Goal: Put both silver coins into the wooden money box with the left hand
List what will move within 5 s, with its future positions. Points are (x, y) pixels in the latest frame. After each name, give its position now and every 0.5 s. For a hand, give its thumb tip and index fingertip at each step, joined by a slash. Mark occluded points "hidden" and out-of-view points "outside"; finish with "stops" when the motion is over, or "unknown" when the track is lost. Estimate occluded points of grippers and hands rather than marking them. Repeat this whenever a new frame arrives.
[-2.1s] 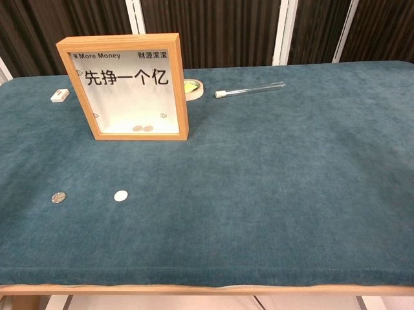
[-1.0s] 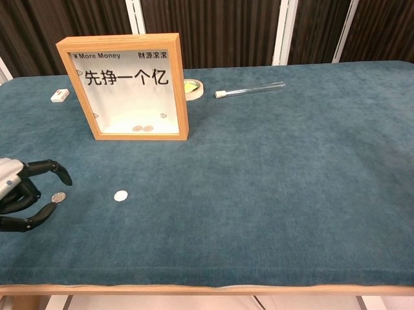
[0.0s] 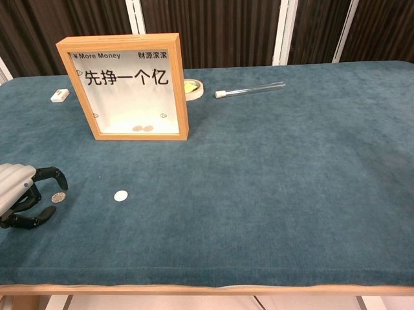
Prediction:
silver coin: (59, 198) (58, 198) (58, 198) (59, 196) (54, 197) (53, 196) (48, 167) (40, 112) hidden (103, 9) (111, 26)
left robot hand: (54, 207)/(66, 189) (55, 207)/(63, 194) (53, 205)/(63, 196) (52, 202)/(61, 194) (52, 200)/(56, 194) (51, 198)/(53, 193) (45, 169)/(47, 164) (36, 114)/(38, 110) outside (99, 7)/(101, 5) (107, 23)/(109, 20)

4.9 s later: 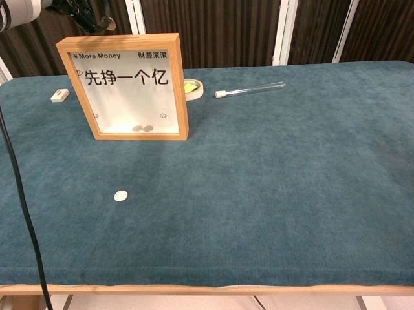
silver coin: (111, 25) (112, 30) (113, 34) (148, 128) stops
left robot hand: (107, 22)/(109, 19) (109, 27)/(110, 24) (111, 30)/(111, 28) (107, 30)/(117, 19) (78, 45)/(91, 25) (78, 161)/(93, 142) (108, 200)/(120, 182) (116, 203)/(126, 187) (116, 206)/(126, 194) (116, 206)/(125, 195) (115, 203)/(123, 191)

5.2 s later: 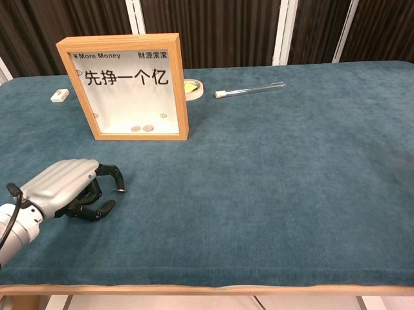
silver coin: (120, 191) (117, 195) (118, 195) (120, 189) (107, 135) (88, 44) (98, 11) (109, 22) (109, 29) (112, 32) (134, 105)
left robot hand: (114, 201)/(122, 189) (115, 198)/(119, 191) (117, 197)/(121, 191) (119, 190)/(121, 186) (105, 137)/(107, 132) (85, 44)/(88, 40) (95, 9)/(97, 5) (107, 19)/(108, 15) (108, 25)/(109, 22) (111, 29)/(112, 26) (111, 35)/(116, 31)

